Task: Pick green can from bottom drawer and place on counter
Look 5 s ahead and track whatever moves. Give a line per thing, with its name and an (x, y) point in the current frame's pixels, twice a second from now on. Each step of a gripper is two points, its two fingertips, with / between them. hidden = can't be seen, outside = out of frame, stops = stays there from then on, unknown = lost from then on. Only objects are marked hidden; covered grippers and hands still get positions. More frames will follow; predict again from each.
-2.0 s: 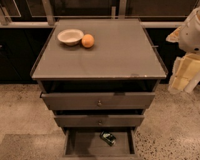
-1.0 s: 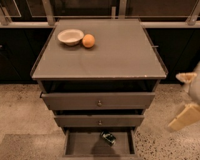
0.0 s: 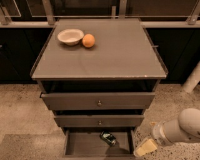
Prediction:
robot gripper: (135, 154)/(151, 123) (135, 156)/(153, 127) (132, 157)/(152, 133) (125, 154)/(147, 136) (121, 154)/(143, 138) (120, 152)/(141, 136) (116, 152)/(136, 135) (111, 153)/(129, 135) (107, 153)/(123, 135) (106, 153)/(123, 134) (105, 152)/(122, 132)

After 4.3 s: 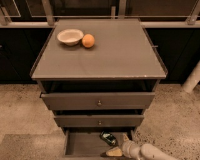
green can: (108, 138) (108, 138) (108, 138) (108, 138) (107, 138) (107, 138) (105, 138) (104, 138) (103, 138) (105, 136) (109, 135)
robot gripper: (107, 153)/(124, 134) (106, 152)/(123, 133) (104, 151)/(120, 131) (102, 151)/(117, 130) (102, 152)/(115, 131) (101, 153)/(113, 131) (102, 150)/(110, 134) (102, 147)/(109, 136) (102, 146)/(109, 137) (104, 143)/(110, 135) (108, 142)/(113, 134)

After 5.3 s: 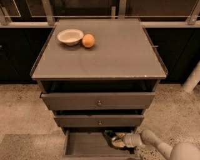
green can: (111, 135) (110, 137) (109, 138) (119, 139) (130, 143) (133, 147) (134, 145) (131, 133) (127, 121) (127, 115) (126, 110)
robot gripper: (112, 143)/(116, 134) (112, 145)/(116, 136) (111, 146)/(116, 137) (121, 148)/(126, 139) (132, 154)/(137, 143) (135, 158)/(140, 147) (135, 157)/(141, 145) (133, 146)/(138, 132) (131, 135)/(135, 119) (131, 129)/(134, 112) (131, 124)/(133, 106)

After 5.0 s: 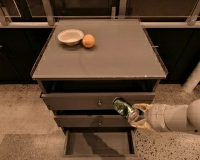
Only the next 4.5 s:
green can: (126, 110) (126, 96) (127, 86) (128, 83) (126, 72) (119, 63) (111, 59) (110, 59) (110, 61) (111, 64)
robot gripper: (131, 124)/(133, 106) (132, 112)/(133, 91) (133, 104)/(135, 81) (136, 101)/(136, 78) (135, 88)/(134, 67) (128, 76)/(127, 57) (118, 71)/(118, 53) (118, 71)/(117, 53) (118, 73)/(116, 54) (118, 75)/(116, 56)

